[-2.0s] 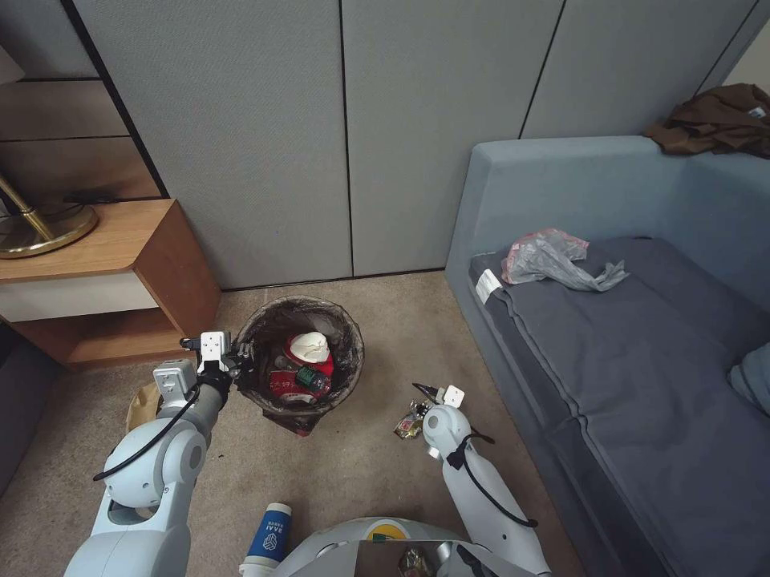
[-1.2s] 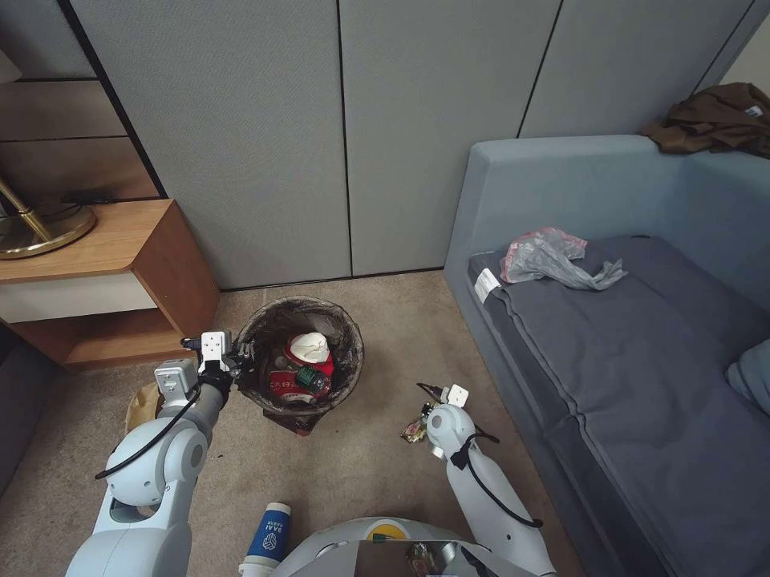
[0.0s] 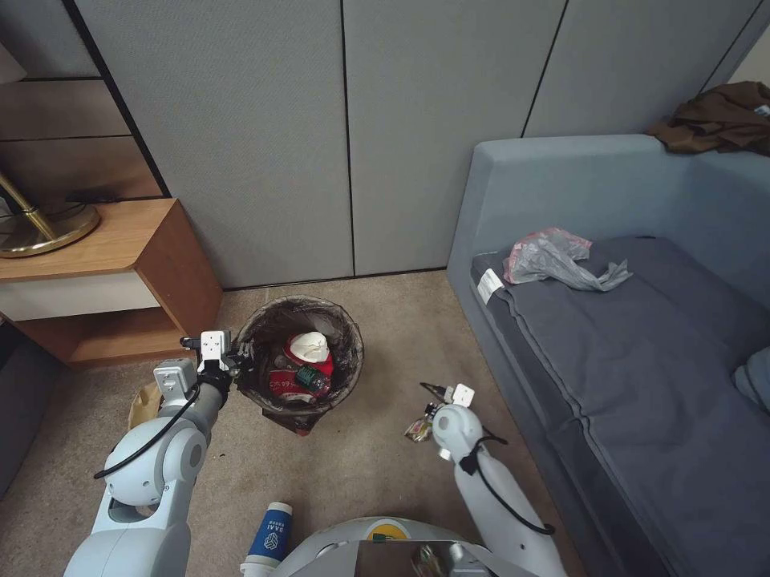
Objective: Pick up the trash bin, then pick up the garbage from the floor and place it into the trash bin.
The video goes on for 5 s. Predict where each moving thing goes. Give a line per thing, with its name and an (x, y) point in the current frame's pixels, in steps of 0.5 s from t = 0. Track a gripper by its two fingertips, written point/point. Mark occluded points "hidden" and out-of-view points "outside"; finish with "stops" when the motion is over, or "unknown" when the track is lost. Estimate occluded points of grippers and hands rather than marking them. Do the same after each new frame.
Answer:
colorful foil snack wrapper: (421, 427) (446, 354) (409, 291) (335, 300) (308, 344) (307, 356) (299, 369) (291, 381) stops
robot's right gripper: (439, 408)/(439, 408) (464, 338)/(464, 338) (443, 266)/(443, 266) (323, 268)/(323, 268) (295, 325)/(294, 325) (303, 326)/(290, 332) (316, 310)/(276, 327) (320, 302)/(275, 321) (420, 176)/(371, 187) (553, 277)/(500, 277) (538, 303)/(487, 301)

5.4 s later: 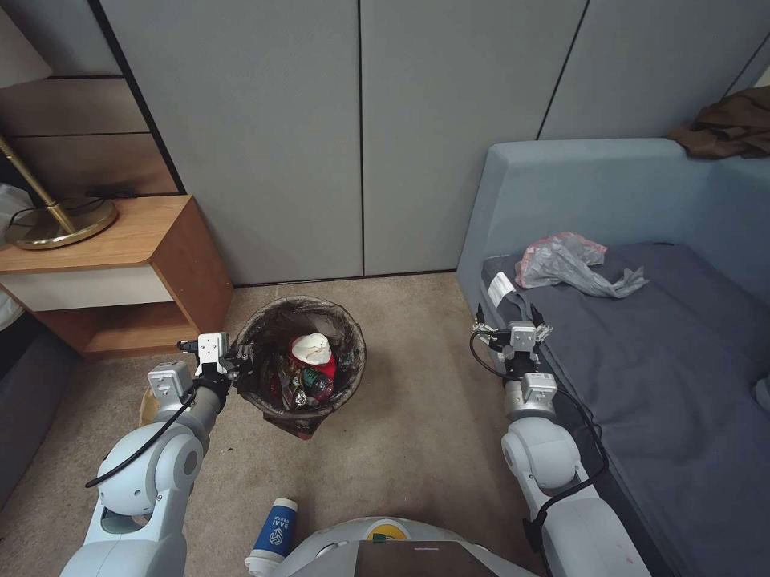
blue paper cup with white lid: (273, 539) (285, 528) (303, 514) (327, 499) (355, 491) (381, 490) (405, 490) (405, 490) (405, 490) (405, 485) (405, 477)
crumpled brown paper bag: (158, 400) hidden hidden hidden hidden hidden (390, 328) (390, 328) (390, 328) (390, 326) (389, 322)
robot's right gripper: (532, 303)/(482, 302) (526, 304)/(477, 303) (521, 305)/(472, 304) (517, 304)/(469, 304) (515, 305)/(467, 304) (512, 307)/(465, 307) (514, 309)/(467, 307) (515, 309)/(468, 306) (514, 311)/(468, 307) stops

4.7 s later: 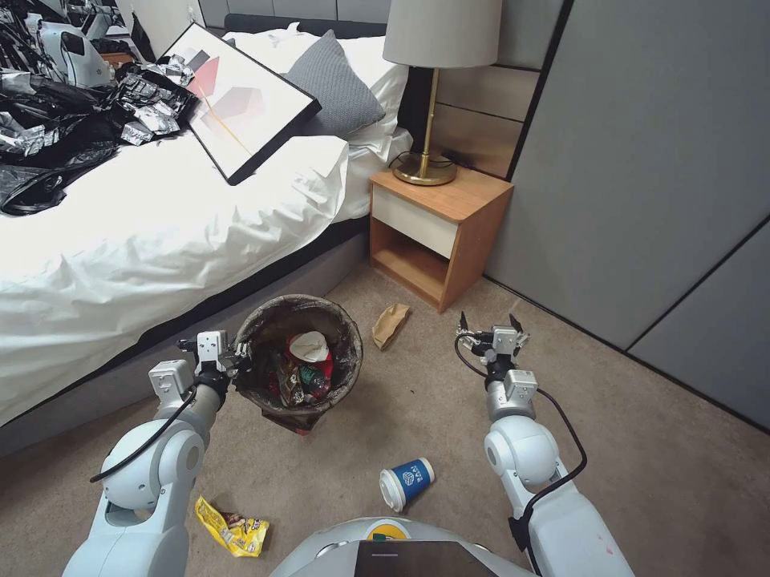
blue paper cup with white lid: (405, 483) (405, 472) (404, 462) (404, 462) (404, 462) (404, 462) (404, 465) (402, 474) (399, 485) (397, 494) (397, 494)
robot's right gripper: (511, 313)/(464, 310) (511, 314)/(465, 311) (479, 322)/(438, 313) (416, 366)/(382, 350) (436, 395)/(403, 376) (443, 425)/(409, 403) (446, 465)/(412, 440) (435, 492)/(401, 465) (422, 503)/(386, 478) (414, 502)/(390, 486) (415, 499)/(392, 483)

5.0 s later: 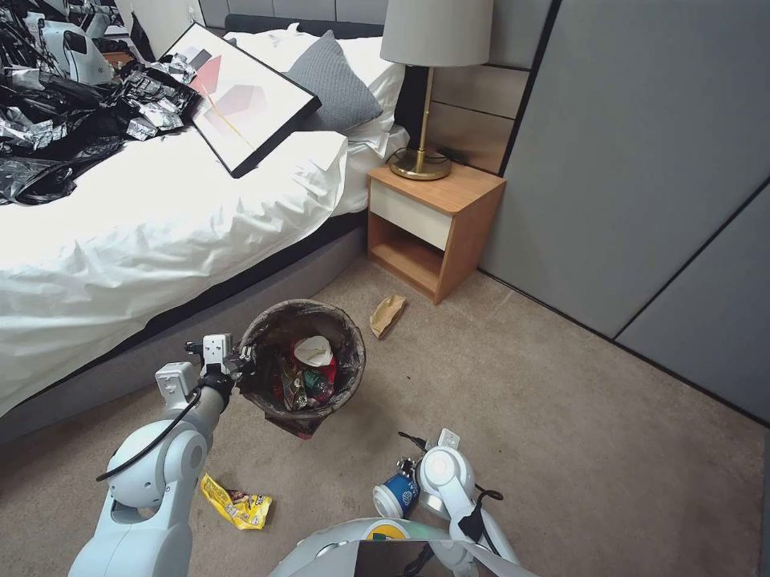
blue paper cup with white lid: (397, 494) (404, 485) (416, 464) (413, 413) (391, 320) (353, 280) (314, 321) (307, 367) (304, 387) stops
robot's right gripper: (415, 499)/(392, 483) (419, 483)/(399, 470) (439, 454)/(418, 442) (459, 401)/(438, 389) (464, 299)/(440, 294) (359, 248)/(333, 250) (312, 288)/(285, 295) (310, 311)/(280, 321) (318, 307)/(274, 318) (463, 194)/(417, 199) (534, 256)/(484, 256)

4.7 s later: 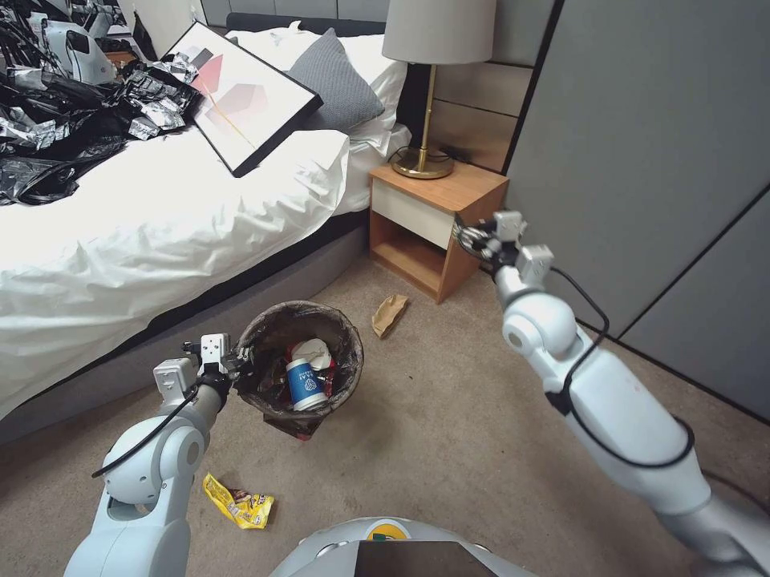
crumpled brown paper bag: (389, 315) (389, 315) (389, 315) (389, 317) (390, 325) (390, 340) (391, 356) (392, 363) (394, 364) (413, 367) (427, 369)
robot's right gripper: (512, 206)/(463, 210) (543, 292)/(492, 289) (537, 305)/(486, 302) (530, 307)/(480, 304) (528, 308)/(480, 305) (529, 308)/(481, 305) (528, 309)/(480, 306) (531, 311)/(482, 306) (528, 317)/(480, 312) stops

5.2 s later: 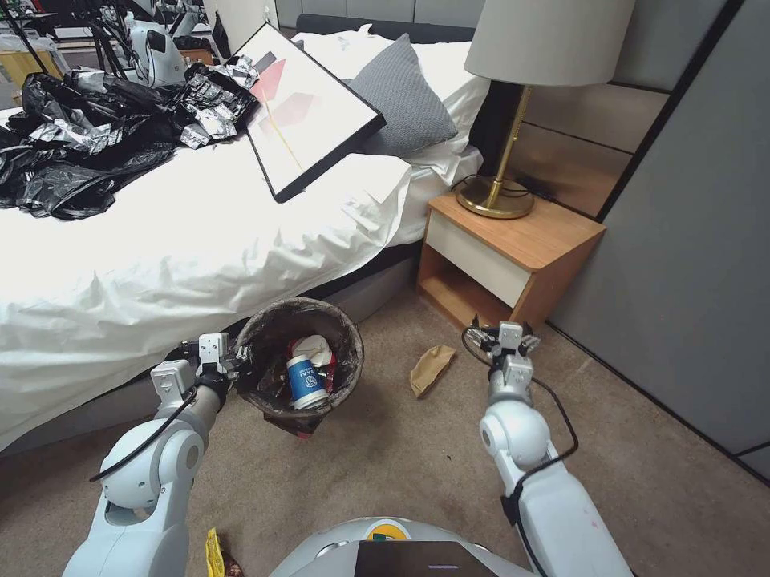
crumpled brown paper bag: (432, 369) (432, 369) (432, 369) (432, 369) (432, 369) (431, 370) (431, 371) (429, 369) (432, 364) (410, 321) (372, 254)
robot's right gripper: (524, 319)/(478, 312) (475, 330)/(440, 317) (451, 347)/(420, 331) (458, 368)/(427, 352) (438, 372)/(408, 358) (438, 374)/(410, 361) (431, 369)/(418, 363) (424, 365)/(424, 365) (425, 365)/(425, 365) (448, 309)/(448, 309) (411, 229)/(410, 229)

